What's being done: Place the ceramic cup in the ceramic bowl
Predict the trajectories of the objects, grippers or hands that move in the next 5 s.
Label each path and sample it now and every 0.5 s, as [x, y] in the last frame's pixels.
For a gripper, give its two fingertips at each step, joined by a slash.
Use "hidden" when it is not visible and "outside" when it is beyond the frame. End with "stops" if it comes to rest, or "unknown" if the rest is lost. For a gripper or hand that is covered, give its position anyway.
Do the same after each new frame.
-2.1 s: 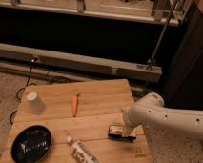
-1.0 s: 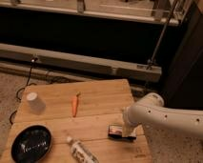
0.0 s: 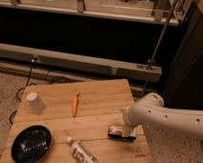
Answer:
white ceramic cup: [36, 104] [36, 104] [36, 104] [36, 104] [36, 104] [36, 104] [36, 104] [37, 103] [41, 103] [44, 105] [45, 106]
robot's right gripper: [121, 132]/[117, 109] [112, 126]/[107, 103] [86, 108]/[74, 87] [58, 96]/[42, 78] [43, 94]/[24, 79] [36, 95]/[17, 82] [33, 103]/[14, 93] [38, 100]/[29, 95] [42, 97]/[41, 97] [48, 97]/[47, 96] [54, 98]/[51, 96]

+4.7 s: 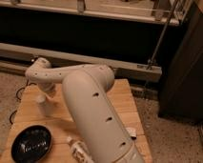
white ceramic cup: [45, 106] [45, 106] [45, 106] [45, 106] [45, 106] [45, 106] [45, 106] [47, 105] [52, 104] [51, 109] [45, 117]
robot's right gripper: [50, 97]/[49, 97] [56, 98]/[50, 94] [61, 102]/[46, 89] [56, 102]/[39, 89] [45, 104]/[26, 92] [41, 105]/[27, 98] [39, 104]/[36, 102] [41, 104]/[40, 104] [46, 102]/[45, 102] [49, 104]/[48, 103] [42, 119]/[40, 119]

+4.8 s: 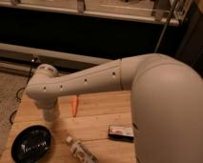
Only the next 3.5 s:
white ceramic cup: [50, 112] [38, 125] [26, 138] [27, 139] [36, 138] [39, 140] [39, 141] [38, 141]
black ceramic bowl: [32, 145] [32, 145] [32, 145] [33, 144] [35, 141] [38, 140] stops
robot's right gripper: [46, 112]/[44, 111] [35, 132]/[33, 132] [19, 140]/[17, 140] [21, 138]/[19, 138] [34, 137]/[25, 137] [45, 140]/[21, 142] [44, 141]/[15, 143] [45, 136]/[15, 134]

